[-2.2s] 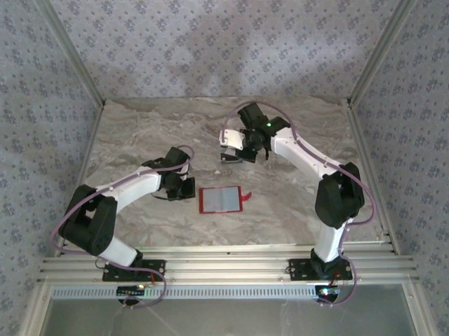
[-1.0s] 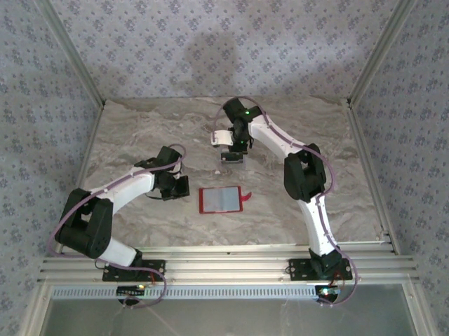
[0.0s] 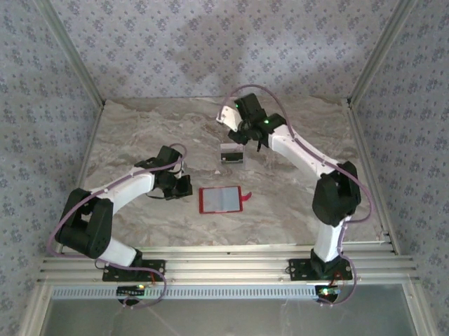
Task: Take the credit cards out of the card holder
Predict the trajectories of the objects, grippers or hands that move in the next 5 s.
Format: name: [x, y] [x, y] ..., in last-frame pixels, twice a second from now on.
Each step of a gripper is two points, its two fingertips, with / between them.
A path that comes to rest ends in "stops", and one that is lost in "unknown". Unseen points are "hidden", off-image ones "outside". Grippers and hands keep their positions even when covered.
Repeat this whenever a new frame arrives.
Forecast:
robot's left gripper: [190, 194]/[191, 194] [193, 193]/[193, 193] [186, 193]/[187, 193] [185, 193]/[186, 192] [185, 193]/[186, 192] [185, 193]/[186, 192] [197, 195]/[197, 195] [205, 199]/[205, 199] stops
robot's right gripper: [233, 133]/[237, 126] [226, 164]/[231, 163] [207, 198]/[213, 197] [203, 200]/[211, 199] [210, 202]/[221, 200] [213, 201]/[226, 198] [208, 200]/[214, 199] [218, 197]/[221, 197] [213, 198]/[216, 198] [213, 199]/[219, 199] [218, 200]/[229, 199]

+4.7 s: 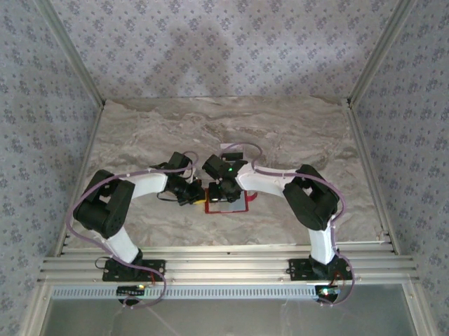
robot's right gripper: [214, 199]/[224, 199] [222, 201]/[234, 199] [235, 199]/[247, 198] [238, 202]/[246, 202] [234, 198]/[244, 198] [213, 197]/[220, 198] [210, 196]/[217, 197] [214, 198]/[220, 198] stops

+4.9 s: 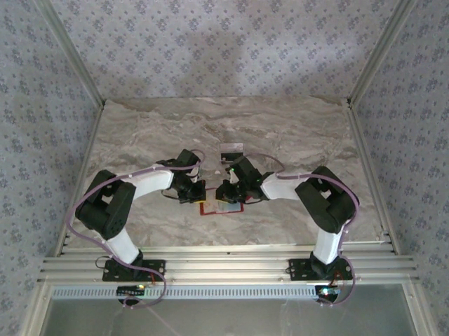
pink credit card: [211, 201] [213, 199] [213, 199] [213, 200] [213, 200] [213, 200] [213, 199] [213, 199] [222, 195] [231, 191] [237, 184]
robot's right gripper: [216, 198]/[217, 199] [217, 197]/[217, 197] [221, 196]/[221, 196] [219, 198]/[220, 198] [220, 198]/[220, 198] [221, 198]/[221, 198] [223, 197]/[223, 197] [219, 197]/[220, 198] [216, 197]/[217, 197] [230, 193]/[230, 193] [235, 177]/[236, 177]

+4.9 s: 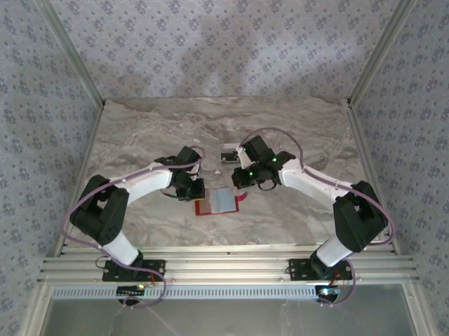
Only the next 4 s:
pink credit card: [238, 188] [235, 170] [232, 153] [230, 145] [231, 148] stops
robot's left gripper: [200, 198]/[202, 198] [194, 191]/[201, 190] [183, 194]/[190, 192] [180, 195]/[187, 193] [178, 197]/[186, 195] [177, 197]/[185, 195] [155, 185]/[179, 181] [124, 168]/[150, 166] [123, 162]/[147, 158]
robot's right gripper: [235, 182]/[235, 181] [241, 167]/[241, 167] [236, 145]/[236, 144] [233, 142]/[233, 142] [233, 148]/[233, 145] [234, 139]/[235, 132] [253, 144]/[266, 123] [297, 163]/[321, 158] [299, 163]/[323, 163]

